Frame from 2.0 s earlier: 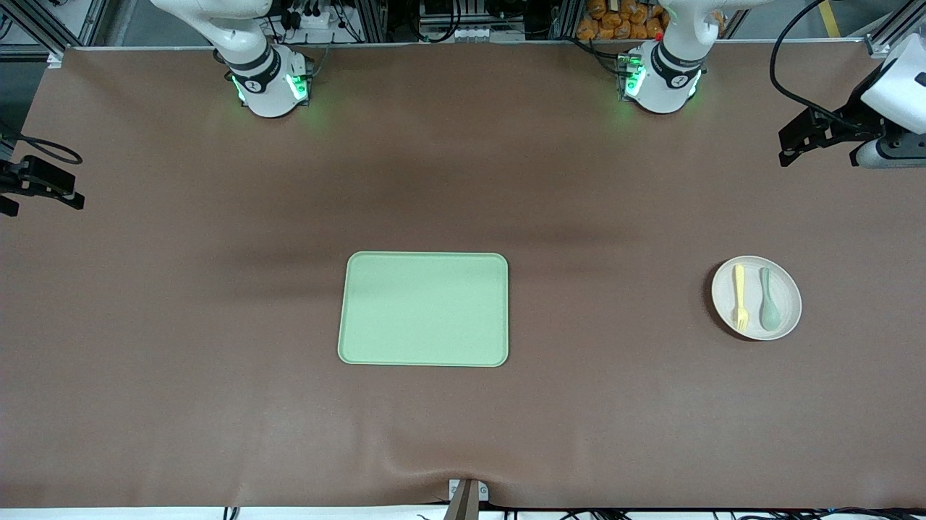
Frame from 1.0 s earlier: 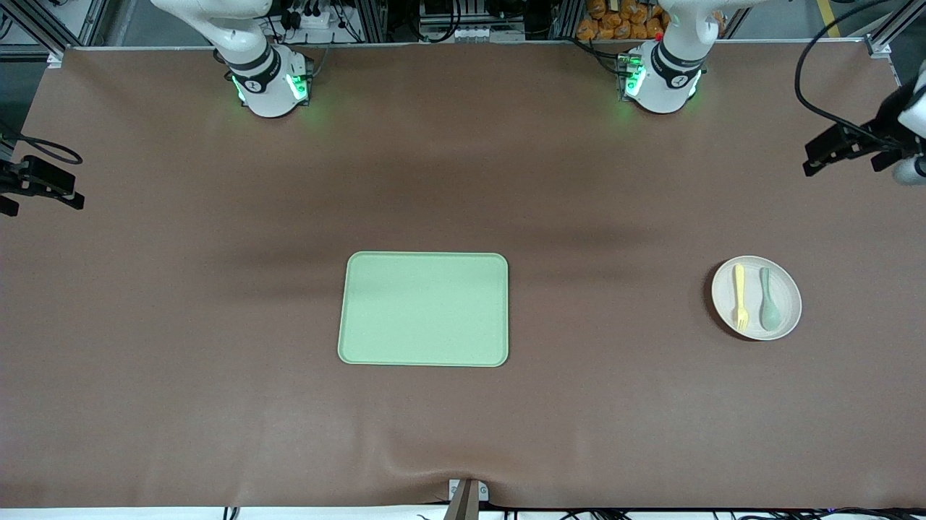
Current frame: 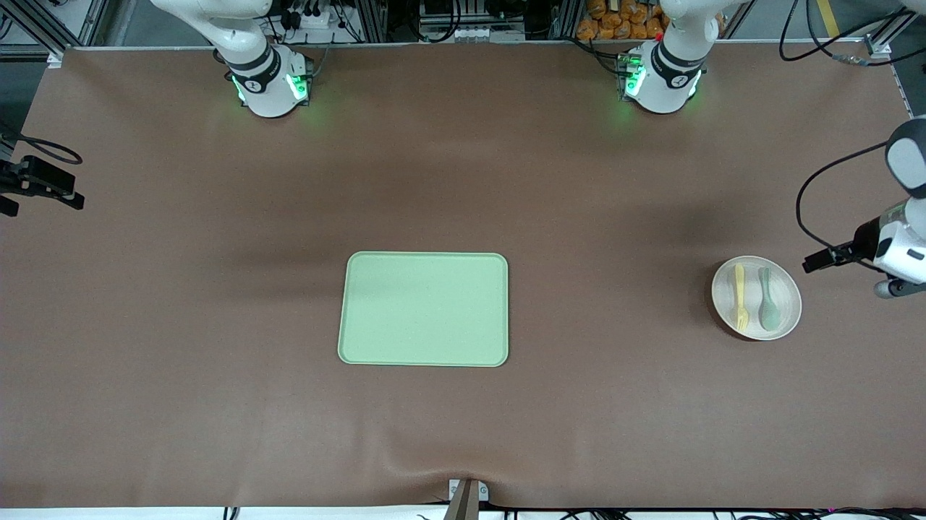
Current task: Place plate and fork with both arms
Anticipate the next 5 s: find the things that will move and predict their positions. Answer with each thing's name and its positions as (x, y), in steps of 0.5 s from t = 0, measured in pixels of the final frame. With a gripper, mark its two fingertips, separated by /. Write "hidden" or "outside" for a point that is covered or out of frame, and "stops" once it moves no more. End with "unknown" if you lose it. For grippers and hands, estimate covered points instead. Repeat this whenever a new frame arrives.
round beige plate: (757, 298) (757, 298) (757, 298) (757, 298) (758, 298) (759, 300) (750, 303) (737, 308) (724, 314) (689, 316) (619, 311)
yellow fork: (741, 296) (741, 296) (741, 296) (741, 296) (742, 296) (745, 298) (735, 302) (723, 308) (710, 314) (676, 315) (609, 310)
pale green spoon: (768, 299) (768, 299) (768, 299) (768, 299) (769, 299) (770, 301) (761, 304) (748, 310) (735, 316) (700, 318) (632, 315)
robot's left gripper: (808, 269)/(850, 258) (793, 290)/(829, 280) (789, 292)/(820, 283) (787, 291)/(807, 285) (790, 289)/(795, 287) (794, 289)/(796, 288) (785, 293)/(787, 292) (767, 298)/(770, 298) (768, 300)/(770, 299) (736, 314)/(738, 313) (672, 317)/(673, 317)

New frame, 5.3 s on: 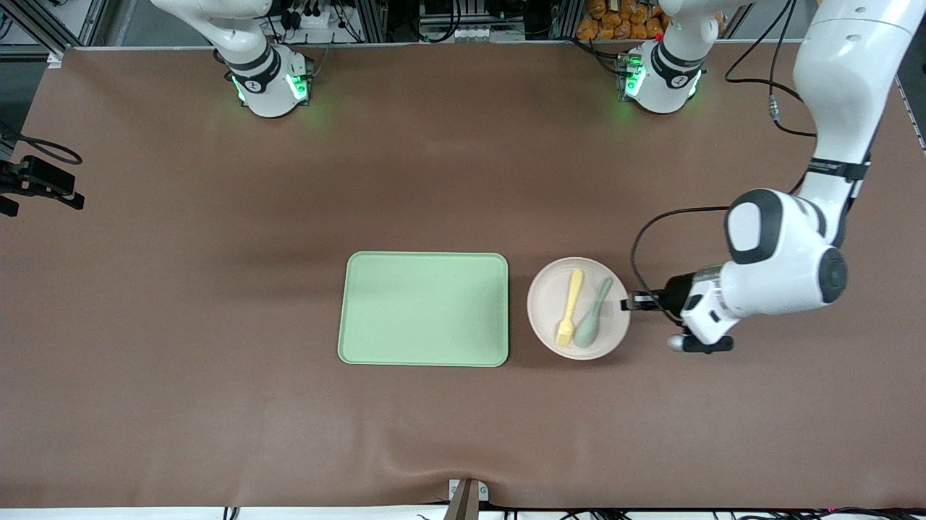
round beige plate: (579, 308) (522, 302) (485, 303) (467, 305) (460, 306) stops
yellow fork: (570, 306) (515, 301) (480, 303) (462, 305) (456, 307) stops
pale green spoon: (593, 313) (536, 306) (499, 306) (481, 307) (475, 308) stops
robot's left gripper: (625, 307)/(627, 307) (562, 299)/(564, 299) (525, 294)/(526, 293) (502, 294)/(504, 294) (499, 296)/(501, 296) (496, 296)/(498, 295) (492, 294)/(497, 293) (485, 314)/(515, 307) (562, 325)/(604, 315) (650, 269)/(700, 260) (684, 186)/(741, 180)
robot's right gripper: (19, 210)/(80, 204) (19, 210)/(80, 204) (18, 210)/(80, 204) (18, 210)/(79, 204) (18, 211)/(79, 205) (19, 212)/(81, 205) (30, 214)/(91, 207) (71, 228)/(127, 223) (181, 267)/(234, 266) (295, 297)/(344, 298) (366, 303)/(412, 304)

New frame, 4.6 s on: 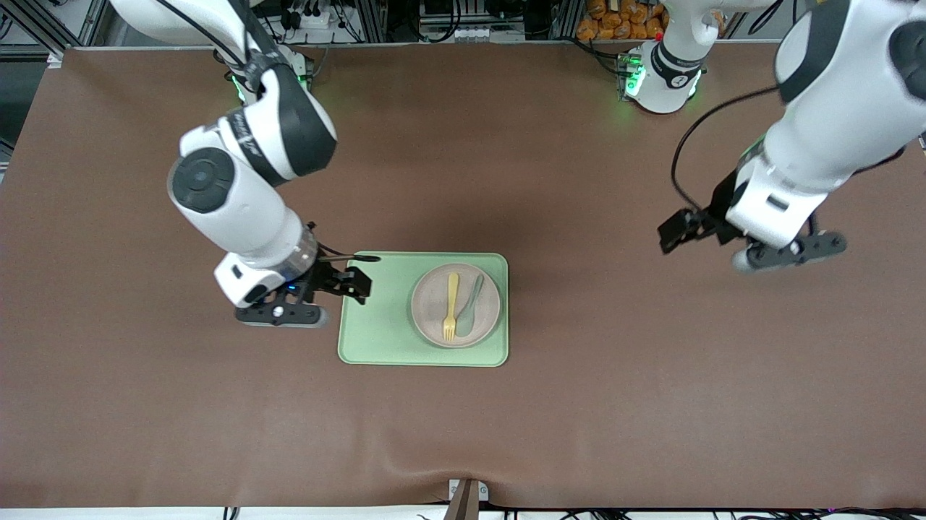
robot's left gripper: (664, 248)/(716, 239) (693, 176)/(751, 172) (731, 160)/(789, 153) (734, 151)/(791, 144) (728, 161)/(784, 154) (724, 169)/(780, 161) stops
robot's right gripper: (312, 299)/(361, 300) (380, 304)/(424, 305) (408, 304)/(439, 305) (424, 301)/(448, 302) (433, 299)/(452, 299) (439, 296)/(456, 297) (444, 296)/(459, 297) stops

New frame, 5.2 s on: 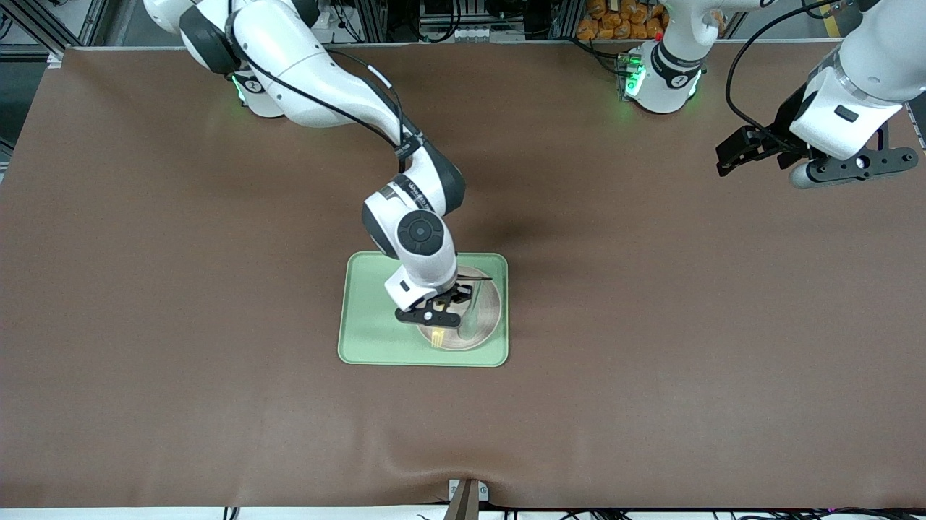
yellow fork: (441, 312) (420, 315) (398, 318) (391, 317) (389, 313) (388, 309) stops
robot's right gripper: (439, 302)/(447, 303) (410, 309)/(418, 310) (393, 313)/(401, 314) (381, 309)/(389, 310) (380, 304)/(388, 304) (384, 300)/(392, 300) (385, 298)/(393, 299) (384, 297)/(397, 297) (369, 297)/(401, 299) (340, 296)/(381, 301) (257, 310)/(303, 315)

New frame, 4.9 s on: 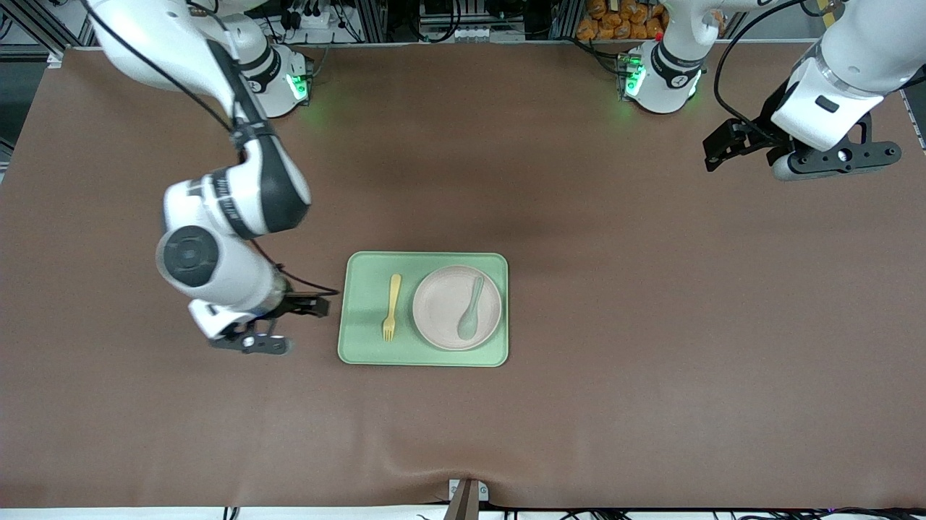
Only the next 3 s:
robot's left gripper: (710, 166)/(766, 161) (714, 163)/(770, 158) (715, 161)/(772, 155) (717, 160)/(774, 154) (742, 160)/(799, 154) (758, 157)/(819, 154) (762, 155)/(824, 152)
robot's right gripper: (276, 307)/(320, 312) (199, 322)/(247, 325) (114, 305)/(166, 303) (46, 238)/(104, 236) (13, 176)/(74, 175) (38, 181)/(97, 181) (36, 181)/(96, 181)

